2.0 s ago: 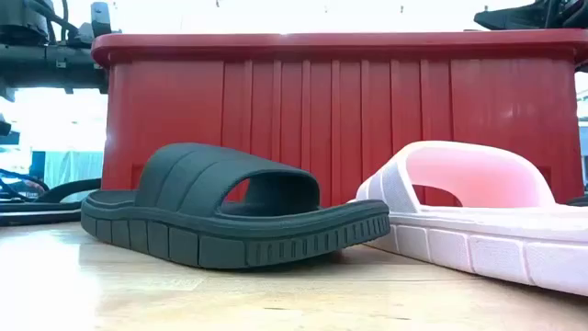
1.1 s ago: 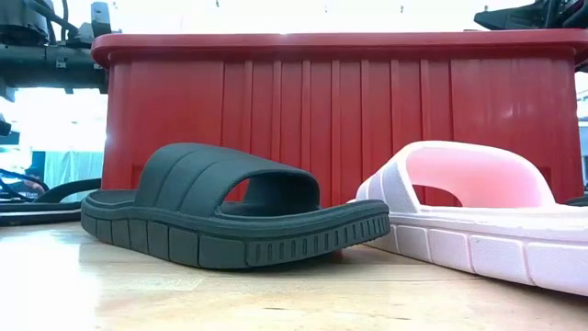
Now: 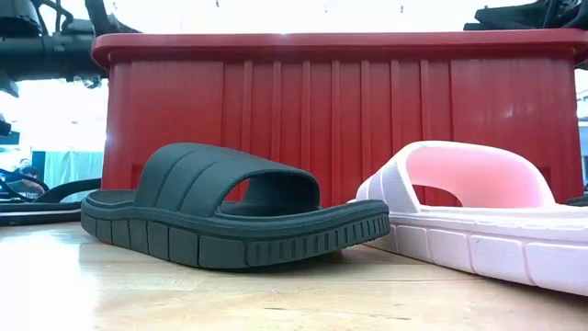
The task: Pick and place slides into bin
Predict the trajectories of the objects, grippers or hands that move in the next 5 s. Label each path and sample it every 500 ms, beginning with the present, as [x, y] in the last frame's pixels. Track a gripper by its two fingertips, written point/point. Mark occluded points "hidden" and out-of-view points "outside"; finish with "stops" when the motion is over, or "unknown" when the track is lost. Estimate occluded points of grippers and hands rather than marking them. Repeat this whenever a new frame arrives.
red plastic bin: [341, 140] [341, 140] [341, 140] [341, 140] [341, 140] [341, 140] [353, 140] [369, 140] [375, 140] stops
black flip-flop with white stripe: [60, 204] [60, 204] [60, 204] [60, 204] [60, 204] [60, 204] [60, 204] [60, 204] [62, 203] [75, 157] [142, 45]
left gripper: [182, 57]/[182, 57] outside outside outside [91, 141]/[95, 140] [90, 143]/[97, 142] [93, 155]/[101, 155] [116, 176]/[128, 174] [119, 180]/[126, 178] [111, 133]/[115, 133] [164, 22]/[169, 22]
right gripper: [435, 57]/[435, 57] [492, 57]/[492, 57] [503, 48]/[503, 48] outside outside outside outside outside outside outside outside

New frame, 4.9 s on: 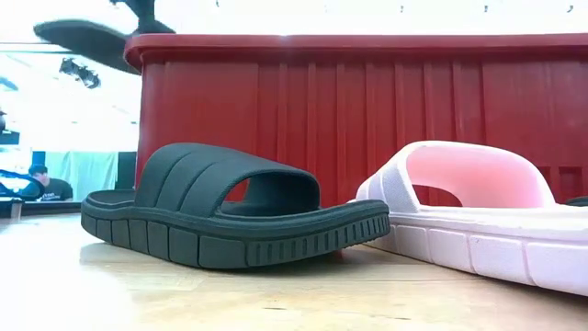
black flip-flop with white stripe: [118, 47] [242, 35] hidden hidden hidden hidden hidden hidden hidden hidden hidden
left gripper: [145, 24]/[150, 24] [241, 13]/[248, 13] [277, 91]/[283, 91] [297, 142]/[301, 142] [293, 153]/[300, 153] [290, 167]/[303, 167] [285, 170]/[308, 170] [276, 138]/[299, 138] [233, 27]/[243, 16] outside outside

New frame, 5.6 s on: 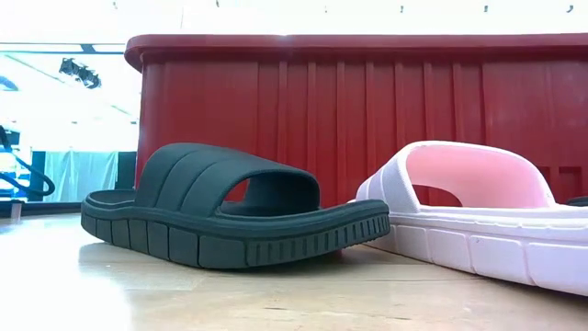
left gripper: outside outside outside outside outside outside [289, 101]/[308, 97] [280, 131]/[298, 126] [270, 156]/[286, 153] [266, 162]/[282, 160] [266, 156]/[285, 154]

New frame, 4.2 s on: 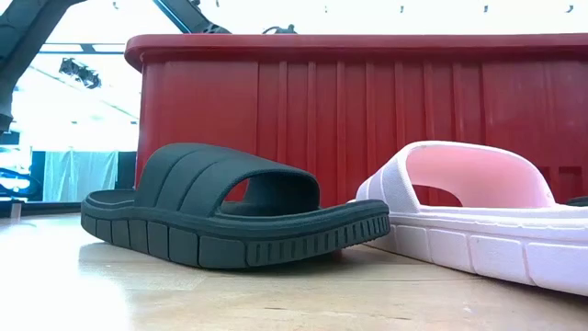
left gripper: [266, 165]/[280, 164] [266, 160]/[283, 158] [273, 115]/[292, 111] outside outside outside outside outside outside outside outside
right gripper: outside outside outside outside [354, 115]/[367, 115] [376, 161]/[390, 161] [383, 178]/[395, 178] [386, 184]/[395, 184] outside outside outside

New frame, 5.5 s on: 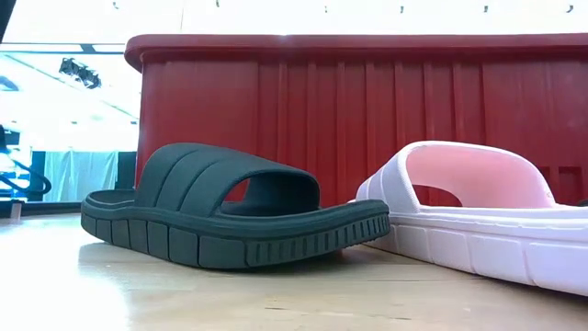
black sandal: [583, 204] [583, 204] [583, 204] [583, 204] [583, 204] [583, 204] [583, 204] hidden hidden [386, 11] [381, 32]

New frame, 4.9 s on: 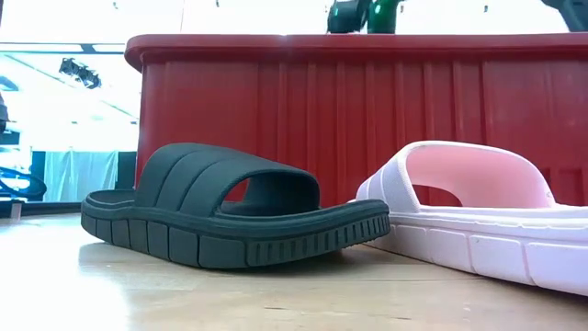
right gripper: [366, 41]/[371, 41] [335, 133]/[341, 133] [331, 124]/[336, 124] [328, 136]/[333, 136] [349, 170]/[355, 170] [347, 170]/[355, 170] [345, 170]/[359, 170] [341, 166]/[359, 166] [339, 161]/[357, 161] [344, 156]/[363, 156] [354, 138]/[372, 138]

